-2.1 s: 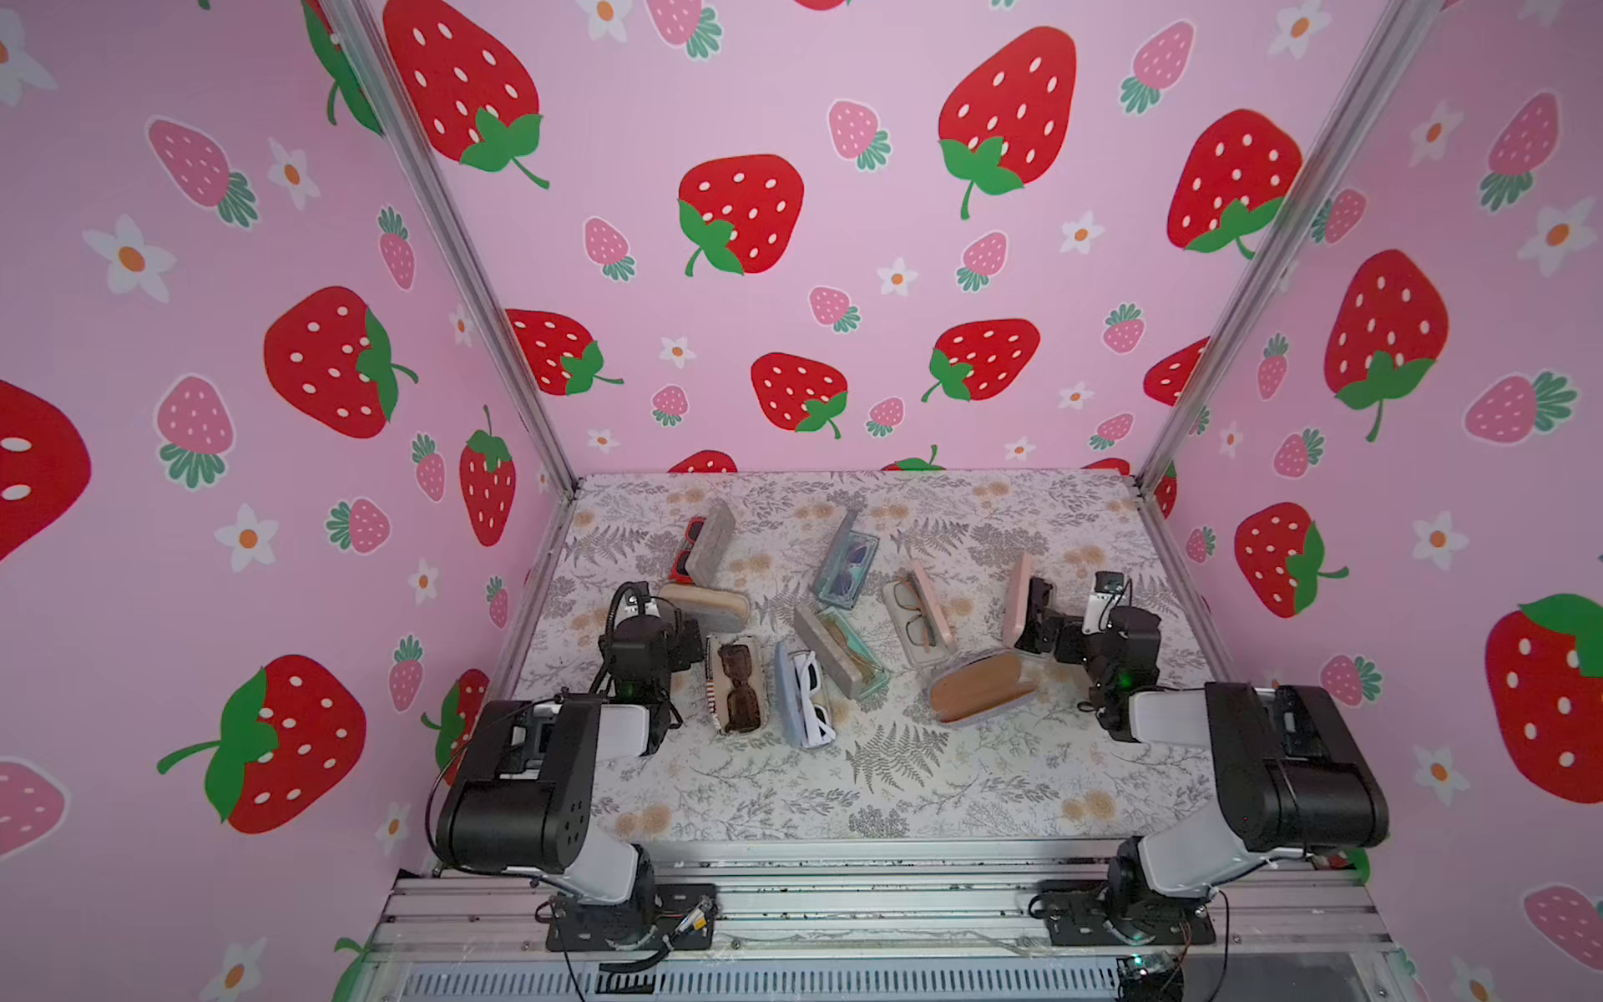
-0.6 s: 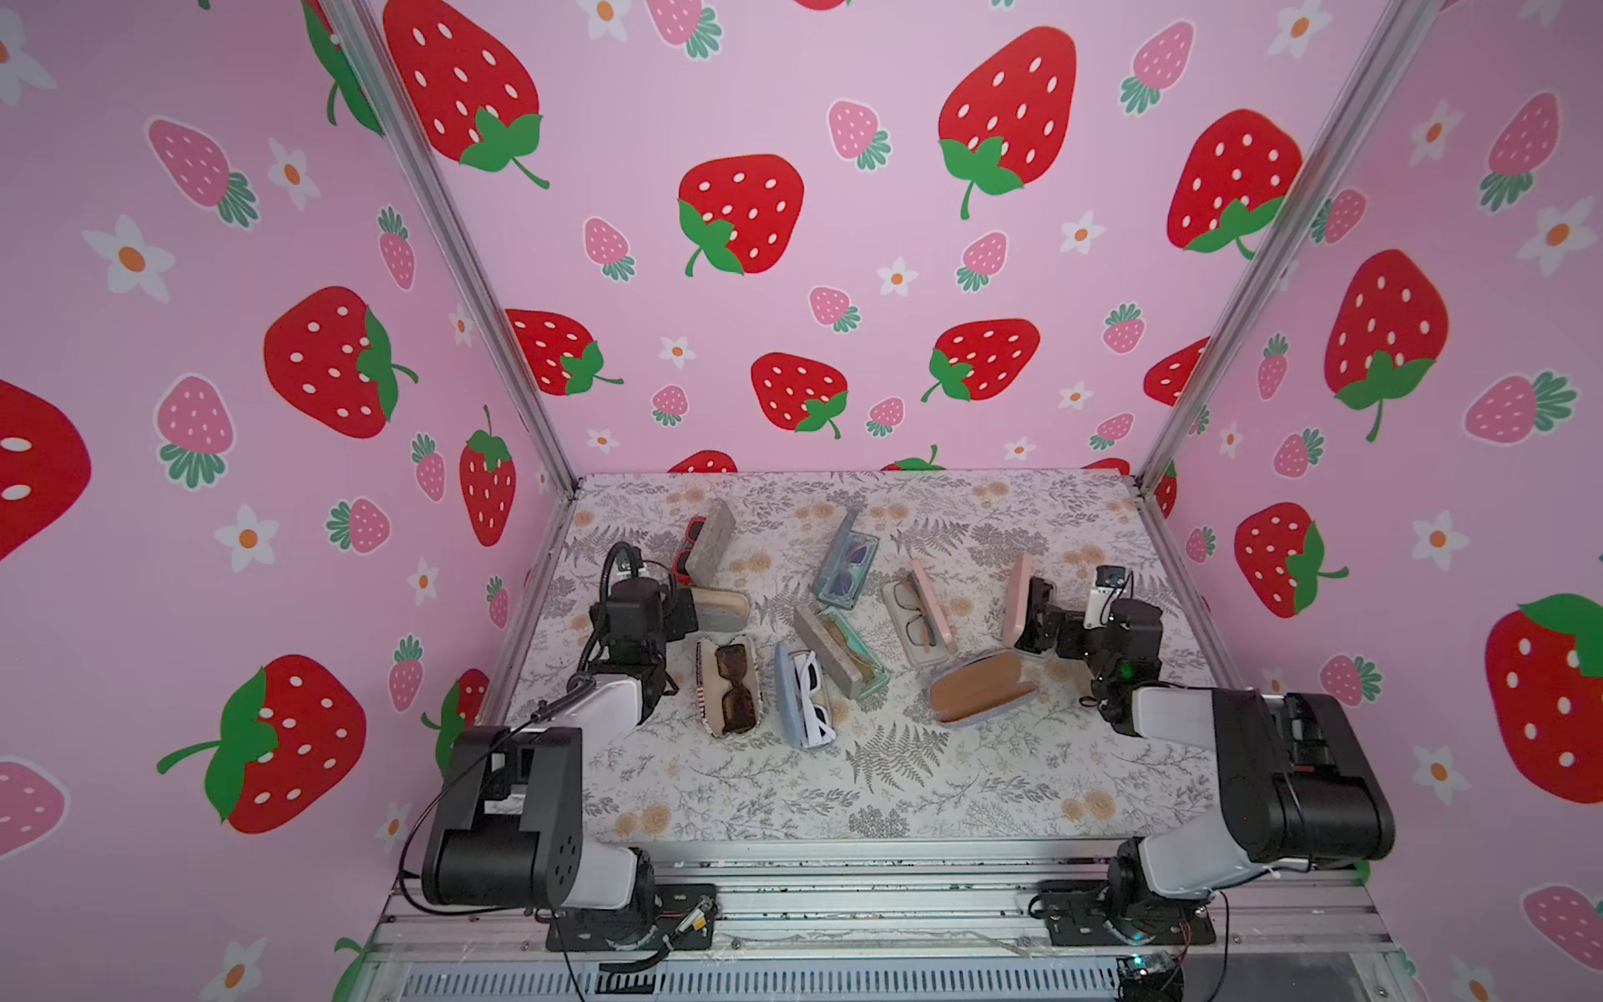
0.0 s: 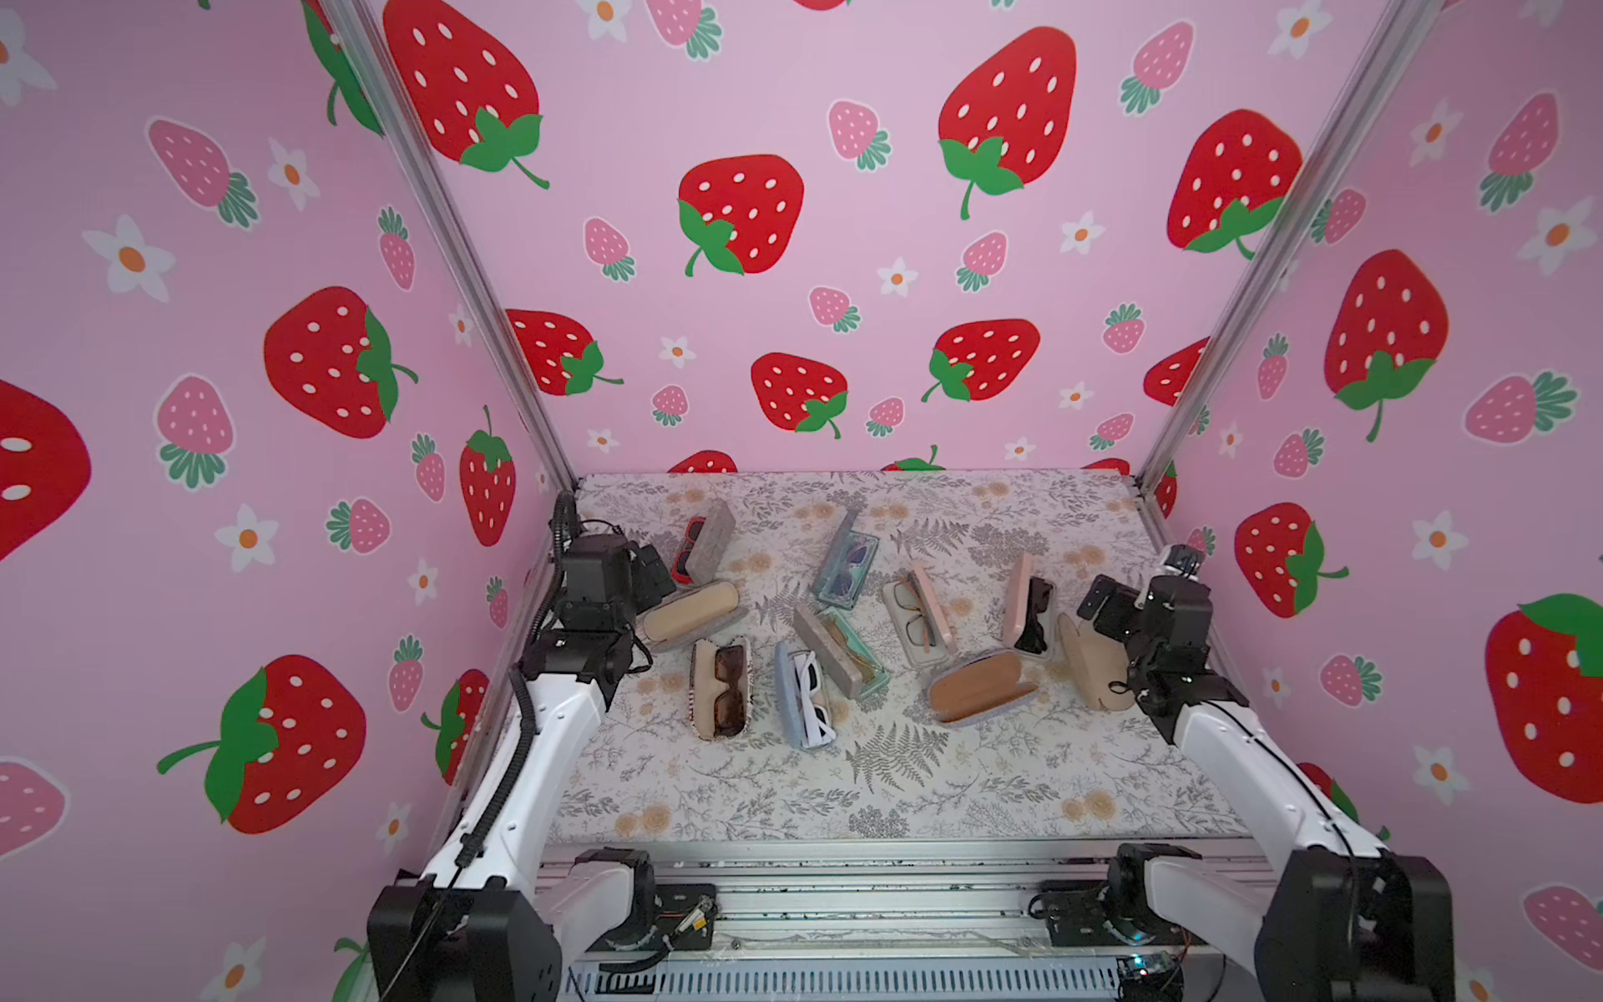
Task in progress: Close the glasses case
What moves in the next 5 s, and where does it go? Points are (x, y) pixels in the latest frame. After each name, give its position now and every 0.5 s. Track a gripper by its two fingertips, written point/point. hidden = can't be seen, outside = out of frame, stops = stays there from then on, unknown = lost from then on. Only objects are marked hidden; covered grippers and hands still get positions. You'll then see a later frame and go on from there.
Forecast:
left gripper: (621, 566)/(669, 576) (716, 539)/(759, 552) (825, 532)/(870, 538) (825, 537)/(869, 545) (819, 542)/(855, 549) (819, 544)/(848, 551) (821, 544)/(842, 548) (815, 543)/(832, 545) (807, 539)/(822, 541) (807, 537)/(830, 540) (808, 529)/(833, 531)
right gripper: (1082, 606)/(1127, 596) (1075, 570)/(1119, 560) (1022, 572)/(1062, 559) (1003, 597)/(1041, 579) (999, 598)/(1034, 581) (991, 599)/(1028, 581) (987, 598)/(1022, 581) (974, 590)/(1009, 575) (948, 567)/(979, 554) (919, 542)/(946, 529) (905, 529)/(924, 520)

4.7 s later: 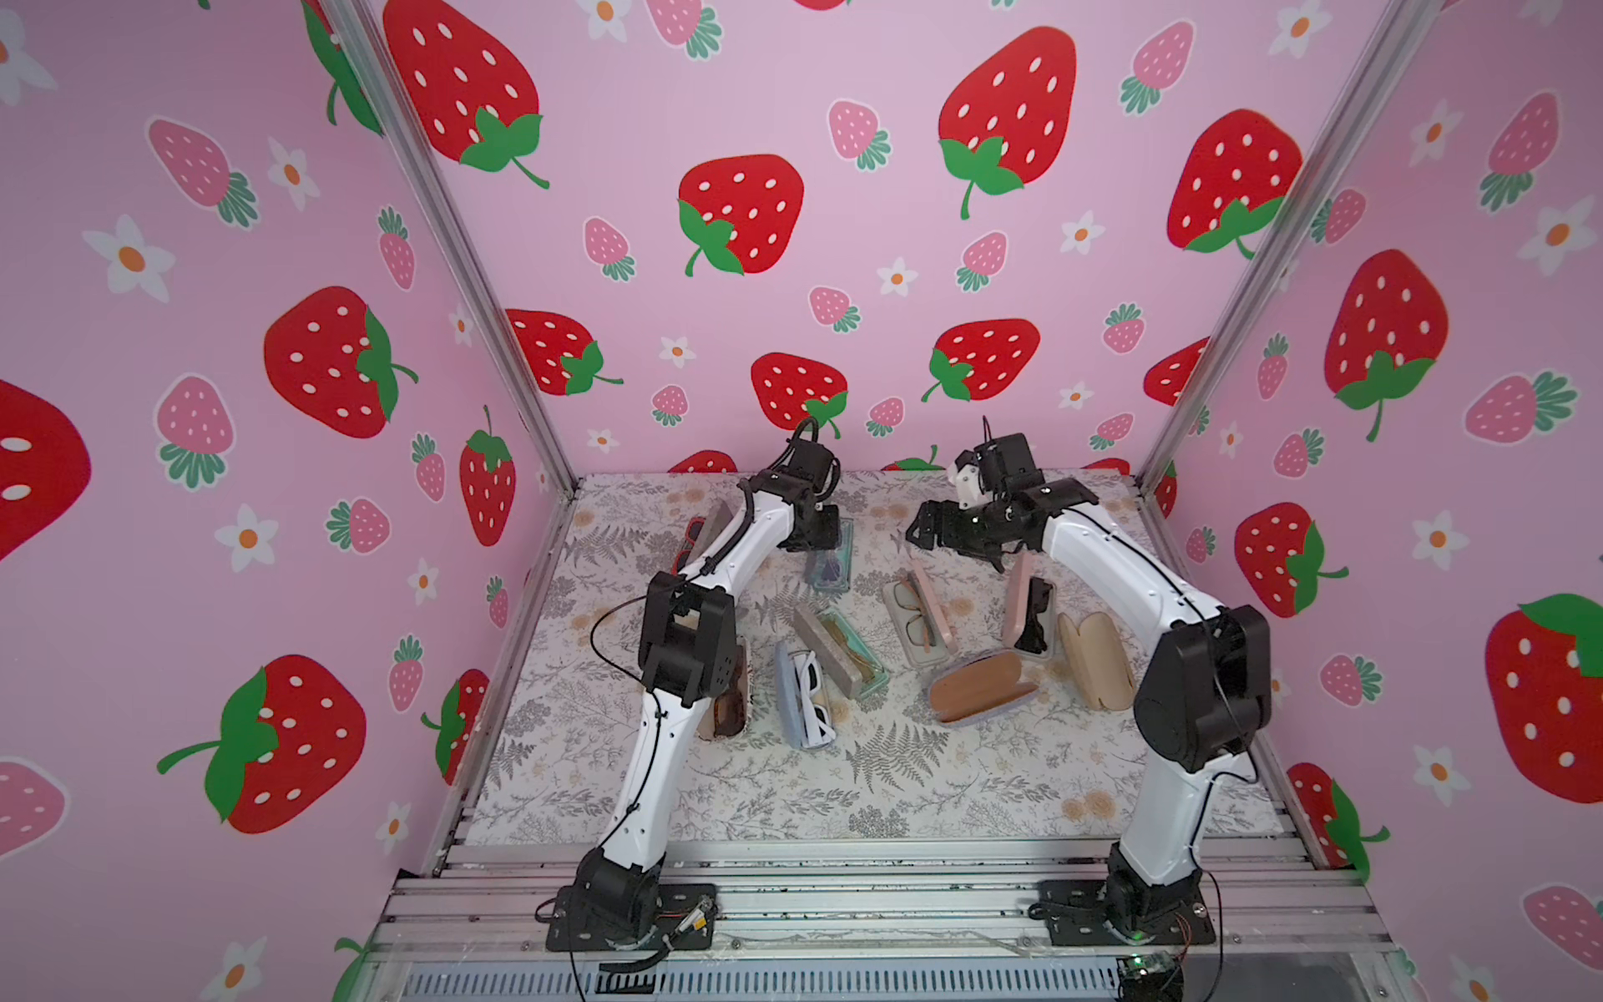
right gripper: (909, 534)/(934, 521) (902, 526)/(917, 519) (881, 536)/(892, 531) (870, 544)/(880, 539) (861, 550)/(871, 545) stops

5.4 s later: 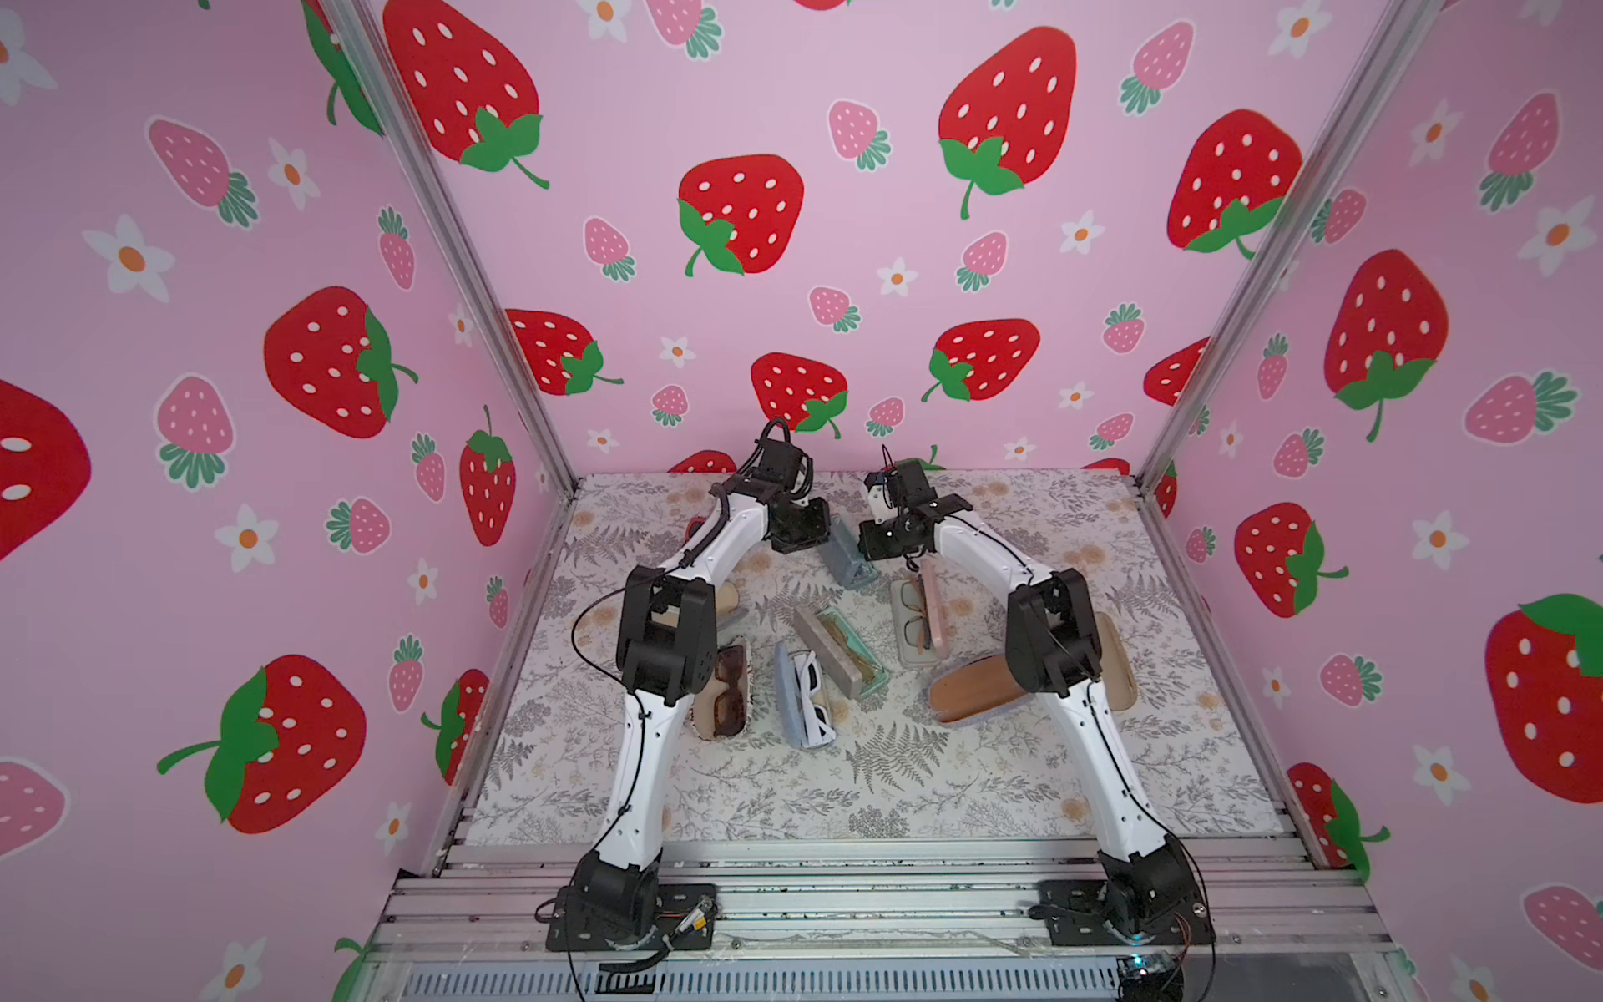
left gripper: (819, 531)/(829, 534) (822, 531)/(832, 534) (817, 536)/(827, 539) (817, 534)/(827, 536) (822, 526)/(832, 529) (826, 527)/(836, 530) (831, 529)/(841, 531) (840, 529)/(850, 532) (845, 532)/(855, 535) (845, 536)/(858, 539) (836, 515)/(869, 520)

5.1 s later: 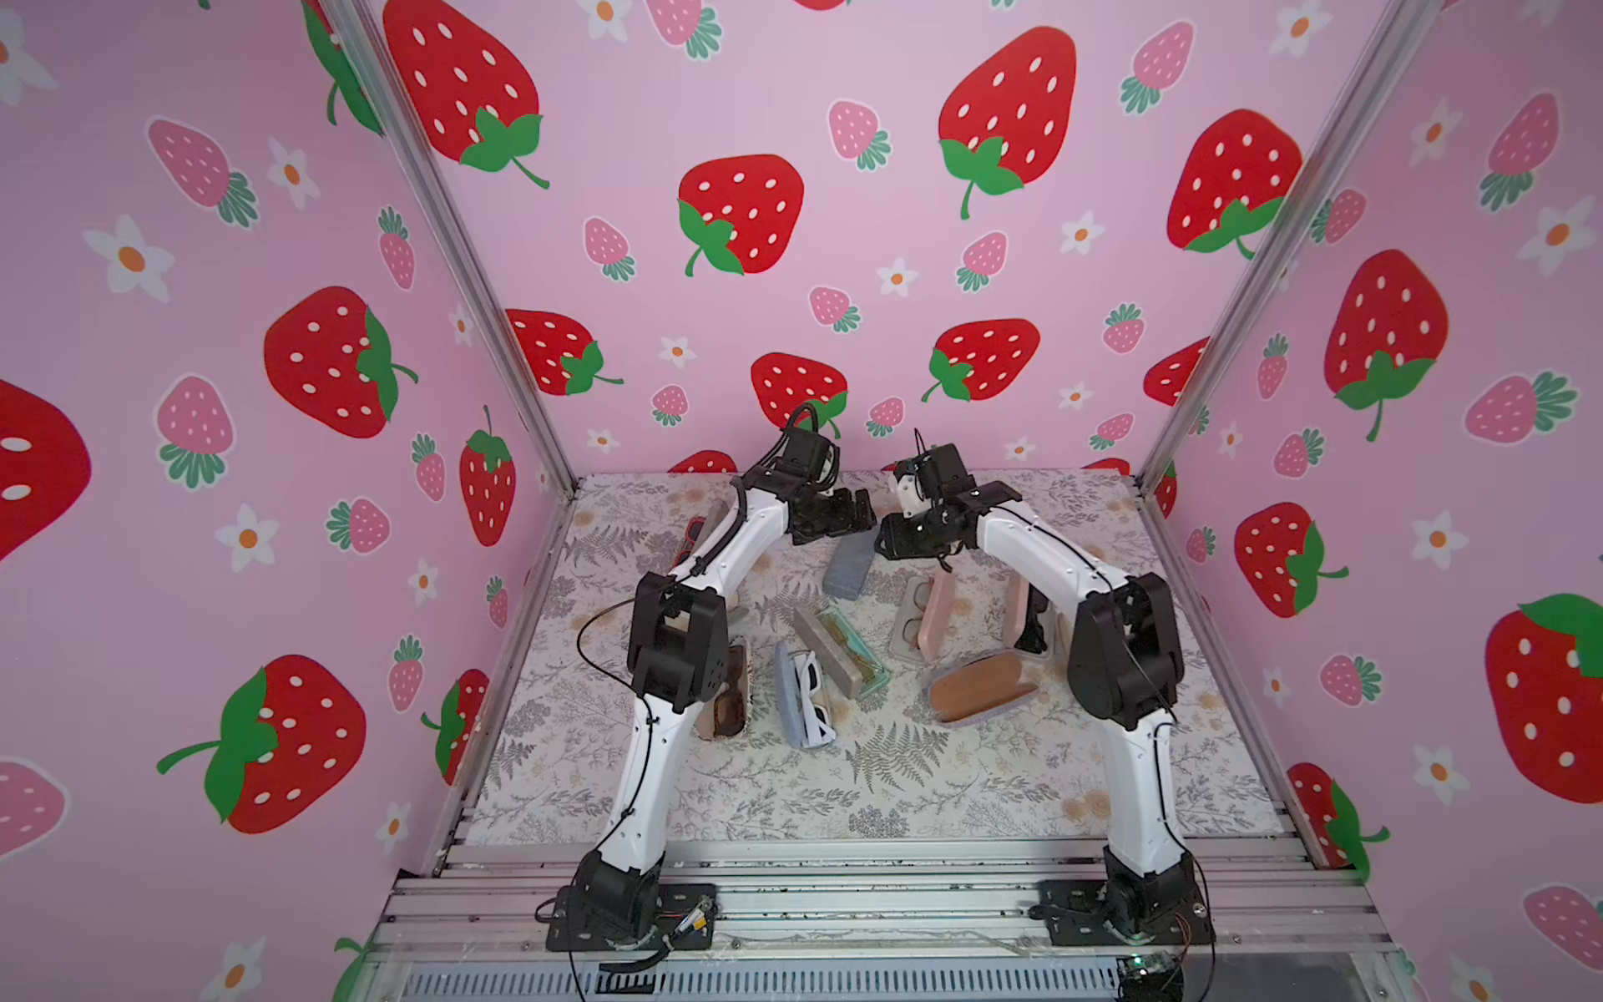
blue-grey glasses case: (852, 561) (852, 561) (847, 561) (810, 551) (774, 542) stops
pink case with wire-rimmed glasses: (924, 614) (924, 614) (924, 614) (924, 614) (924, 614) (924, 614) (924, 612) (918, 602) (906, 586) (896, 576) (893, 576)
left gripper: (834, 511)/(872, 516) (837, 544)/(884, 556) (824, 559)/(867, 566) (789, 551)/(835, 556) (754, 544)/(804, 547) (761, 545)/(815, 550) (774, 546)/(827, 551) (776, 546)/(829, 551) (807, 550)/(851, 555) (839, 557)/(868, 562) (854, 567)/(868, 571)
right gripper: (877, 544)/(887, 539) (894, 544)/(904, 539) (907, 559)/(917, 554) (907, 568)/(919, 563) (907, 578)/(922, 573) (910, 595)/(934, 593) (915, 610)/(943, 612) (916, 599)/(936, 602) (906, 581)/(925, 584) (898, 569)/(918, 571) (904, 562)/(924, 563)

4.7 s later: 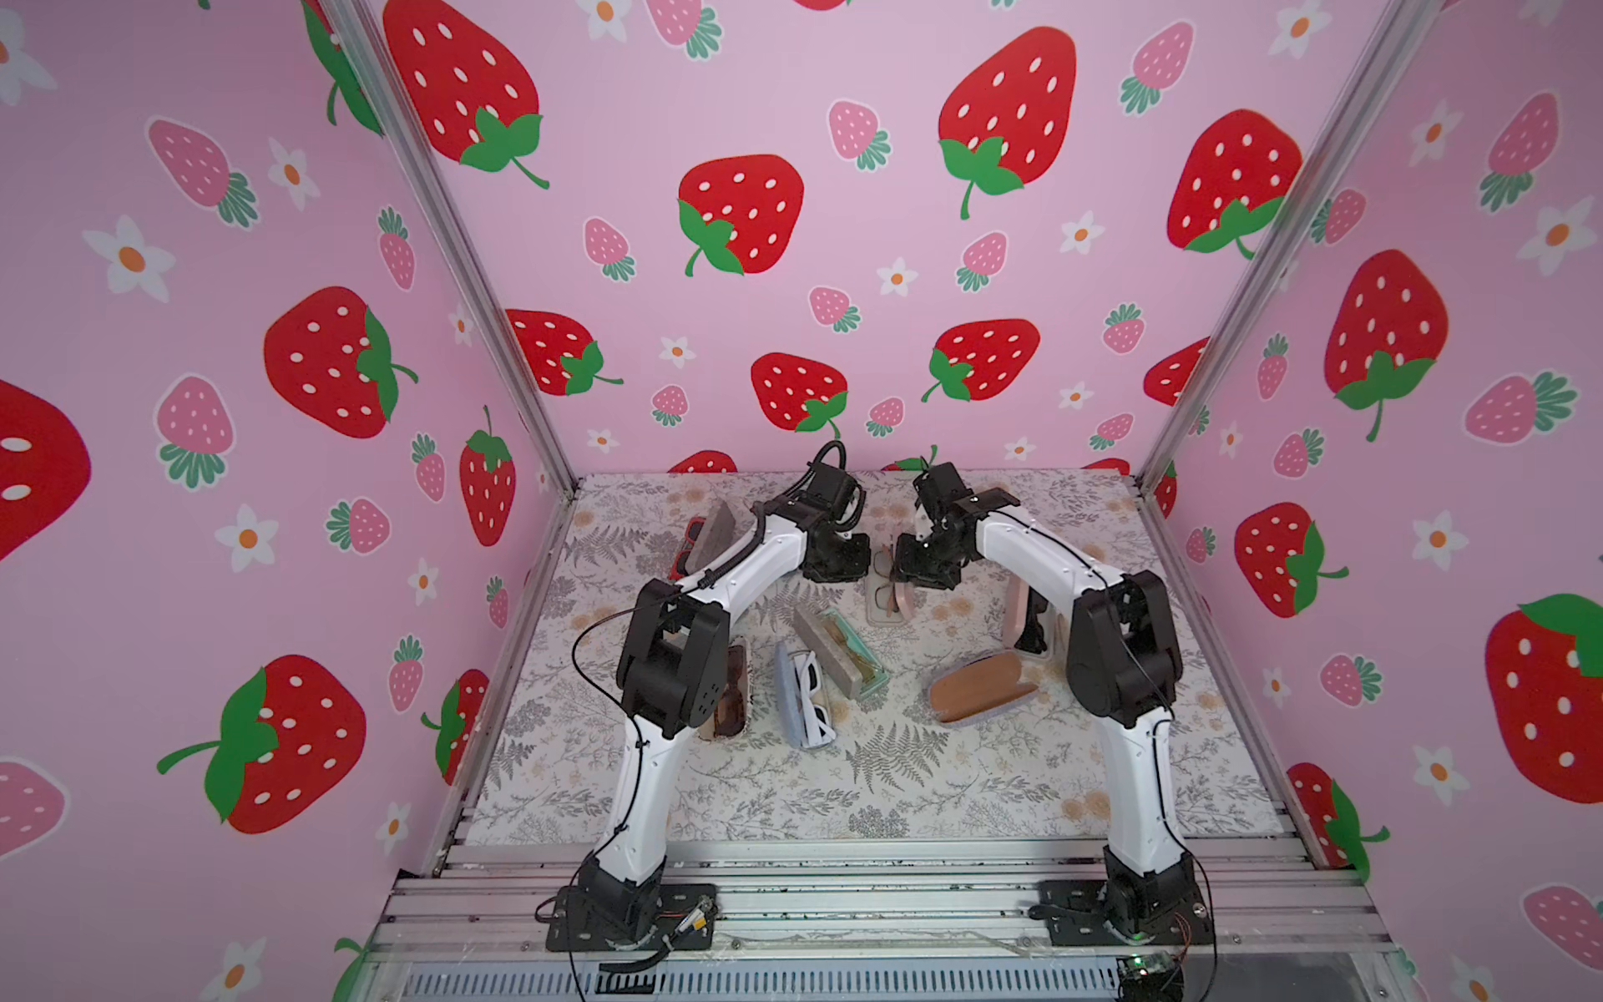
left gripper: (849, 561)/(867, 566) (857, 572)/(869, 574) (857, 578)/(867, 580) (857, 581)/(867, 583) (857, 580)/(867, 583) (857, 580)/(867, 582) (857, 579)/(867, 581) (857, 579)/(867, 581) (824, 565)/(834, 567) (813, 563)/(822, 565) (812, 556)/(822, 559)
right gripper: (897, 569)/(919, 571) (911, 556)/(928, 557) (910, 565)/(922, 564) (907, 568)/(917, 566) (902, 569)/(912, 566) (897, 569)/(907, 566) (891, 569)/(901, 566) (873, 571)/(885, 566) (839, 557)/(868, 554) (843, 567)/(884, 563) (863, 575)/(908, 573)

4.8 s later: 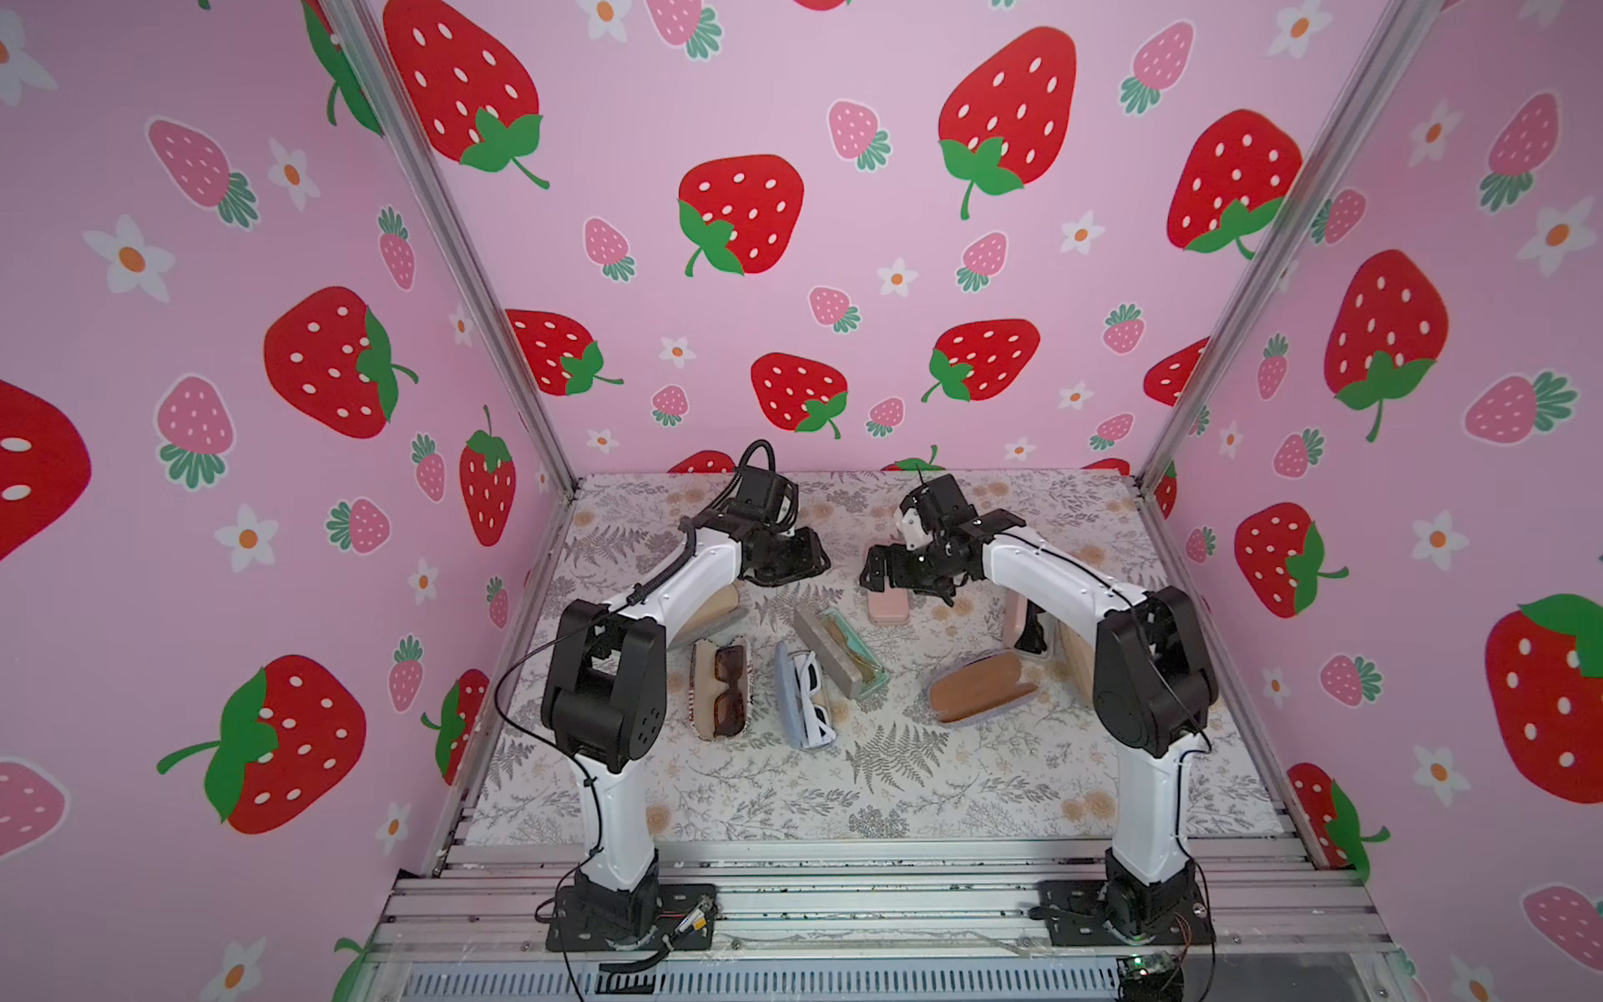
pink case with wire-rimmed glasses: (887, 581) (888, 580) (889, 579) (932, 554) (992, 534) (992, 534) hidden hidden (992, 534) stops
left gripper: (817, 559)/(827, 561) (808, 554)/(818, 557) (799, 549)/(809, 554) (799, 551)/(809, 556) (801, 556)/(811, 561) (820, 577)/(841, 584) (821, 603)/(855, 609) (817, 618)/(857, 623) (814, 628)/(853, 633) (818, 635)/(848, 640) (833, 628)/(855, 631)
right gripper: (862, 574)/(907, 571) (864, 577)/(909, 575) (867, 581)/(912, 579) (912, 554)/(954, 554) (967, 534)/(1012, 536) (965, 511)/(1014, 511) (939, 558)/(988, 554) (928, 591)/(975, 586) (929, 601)/(977, 596) stops

